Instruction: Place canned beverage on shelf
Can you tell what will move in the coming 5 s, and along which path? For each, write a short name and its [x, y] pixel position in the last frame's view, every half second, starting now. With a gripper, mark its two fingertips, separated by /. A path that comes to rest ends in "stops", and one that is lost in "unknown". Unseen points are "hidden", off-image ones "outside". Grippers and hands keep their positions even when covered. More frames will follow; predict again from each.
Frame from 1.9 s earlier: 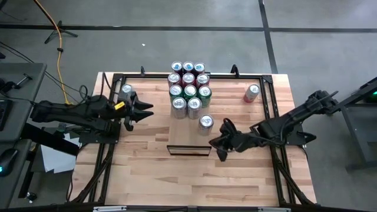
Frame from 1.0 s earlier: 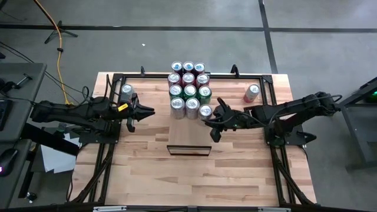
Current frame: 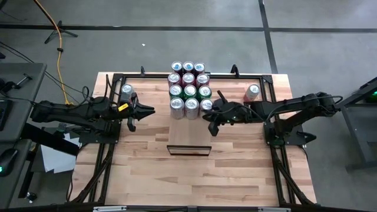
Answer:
robot's left gripper: [155, 110]/[155, 110] [154, 108]/[154, 108] [150, 101]/[150, 101] [152, 107]/[152, 107] [164, 109]/[164, 109] [168, 109]/[168, 109] [160, 108]/[160, 108] [140, 80]/[143, 83] [124, 84]/[135, 88] [122, 85]/[134, 88] [121, 86]/[133, 88]
robot's right gripper: [203, 116]/[203, 116] [189, 124]/[189, 124] [195, 126]/[195, 126] [202, 115]/[202, 115] [203, 113]/[203, 113] [203, 114]/[203, 114] [203, 117]/[203, 117] [203, 108]/[203, 108] [205, 105]/[205, 105] stops

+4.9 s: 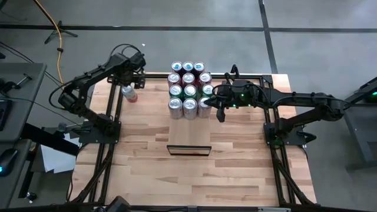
silver and red can: [129, 94] [129, 94] [129, 94] [130, 94] [131, 93] [132, 87] [134, 81] [140, 79] [160, 90] [181, 108] [184, 120]
robot's left gripper: [121, 86]/[133, 88] [122, 88]/[134, 89] [123, 89]/[136, 89] [118, 86]/[130, 86] [123, 93]/[134, 91] [126, 96]/[135, 94] [128, 89]/[136, 88] [131, 74]/[138, 76] [155, 86]/[157, 94] [181, 98]/[180, 109] [186, 107]/[183, 120]
robot's right gripper: [204, 102]/[204, 102] [204, 102]/[204, 102] [203, 100]/[203, 100] [202, 100]/[202, 100] [202, 100]/[202, 100] [202, 99]/[202, 99] [202, 99]/[202, 99] [200, 90]/[200, 90] [200, 99]/[199, 91] [195, 109]/[194, 93] [193, 127]/[188, 112]

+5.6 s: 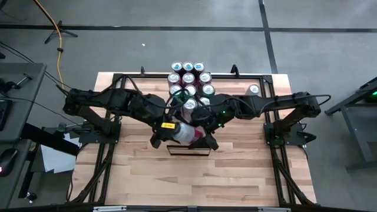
silver and red can: [188, 134] [190, 136] [200, 135] [204, 134] [207, 132] [196, 114] [195, 118] [194, 120] [185, 116] [179, 117] [179, 123]
robot's left gripper: [189, 123]/[183, 135] [190, 125]/[184, 137] [190, 118]/[185, 135] [177, 109]/[178, 124] [177, 110]/[179, 121] [182, 107]/[184, 121] [194, 105]/[196, 120] [199, 109]/[199, 124] [192, 107]/[193, 118] [174, 108]/[176, 118] [176, 115]/[178, 124]
robot's right gripper: [188, 147]/[184, 133] [190, 148]/[186, 137] [200, 146]/[195, 135] [210, 142]/[207, 129] [209, 143]/[207, 130] [193, 124]/[194, 112] [191, 128]/[190, 115] [192, 132]/[190, 119] [196, 133]/[193, 114] [200, 128]/[197, 111] [199, 129]/[196, 111]

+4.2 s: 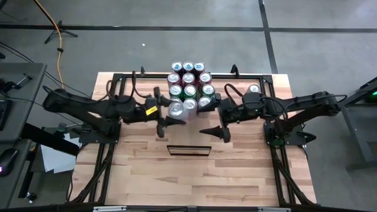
silver and red can: [178, 112] [179, 119] [179, 126] [180, 131] [180, 132] [180, 131] [180, 129] stops
robot's left gripper: [184, 105]/[185, 115] [174, 113]/[176, 122] [178, 118]/[180, 127] [182, 125]/[184, 133] [183, 125]/[184, 134] [183, 125]/[184, 136] [183, 121]/[184, 133] [182, 119]/[184, 131] [181, 116]/[183, 128] [182, 119]/[183, 131] [182, 117]/[183, 132]

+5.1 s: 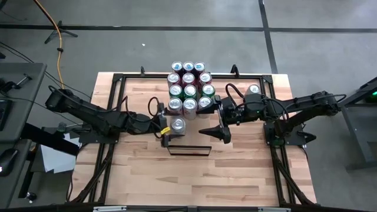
robot's left gripper: [182, 116]/[183, 132] [174, 109]/[176, 128] [161, 100]/[159, 114] [164, 103]/[163, 118] [164, 127]/[164, 130] [164, 132]/[164, 132] [166, 125]/[166, 125] [166, 123]/[166, 123] [166, 122]/[166, 122] [166, 128]/[166, 128] [166, 130]/[166, 130]
robot's right gripper: [199, 130]/[196, 113] [199, 130]/[196, 113] [199, 129]/[197, 118] [198, 138]/[198, 137] [189, 138]/[189, 138] [186, 138]/[186, 138] [183, 135]/[183, 135] [182, 131]/[182, 131] [182, 127]/[182, 127] [182, 127]/[182, 127] [198, 129]/[198, 129]

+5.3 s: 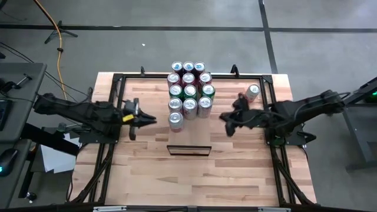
silver and red can: [252, 94] [252, 94] hidden hidden [252, 94] [252, 94] [252, 94] [252, 94] [252, 94] [246, 89] [227, 107]
robot's left gripper: [158, 121]/[158, 121] [154, 112]/[154, 112] [155, 111]/[155, 111] [154, 102]/[154, 102] [150, 84]/[150, 84] [144, 72]/[144, 72] [147, 74]/[147, 74] [146, 73]/[146, 73] [146, 73]/[146, 73] [146, 72]/[146, 72] [147, 76]/[147, 76]
robot's right gripper: [217, 120]/[217, 120] [228, 96]/[228, 96] [228, 93]/[228, 93] [230, 88]/[230, 88] [237, 76]/[237, 76] [250, 75]/[259, 75] [252, 82]/[265, 89] [248, 86]/[261, 92] [247, 91]/[259, 94] [245, 91]/[255, 89] [226, 104]/[231, 95]

